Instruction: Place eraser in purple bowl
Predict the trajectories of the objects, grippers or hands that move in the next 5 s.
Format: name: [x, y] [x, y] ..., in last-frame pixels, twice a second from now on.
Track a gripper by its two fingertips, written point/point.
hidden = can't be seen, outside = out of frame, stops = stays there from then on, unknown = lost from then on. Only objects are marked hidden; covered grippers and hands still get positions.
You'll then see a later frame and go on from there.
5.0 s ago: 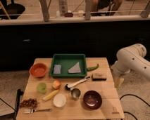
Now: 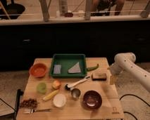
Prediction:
robot gripper: [111, 84]/[108, 69] [111, 85]/[107, 69] [110, 85]/[107, 70] [110, 86]/[107, 70] [109, 86]/[107, 70] [109, 87]/[106, 71] [108, 87]/[106, 71] [107, 88]/[106, 72] [107, 88]/[105, 72] [106, 88]/[105, 73] [106, 89]/[105, 73]

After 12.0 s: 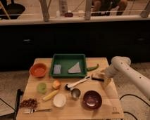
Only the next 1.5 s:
robot gripper: [105, 86]/[101, 72] [101, 84]/[98, 74] [101, 83]/[98, 76] [101, 83]/[98, 76]

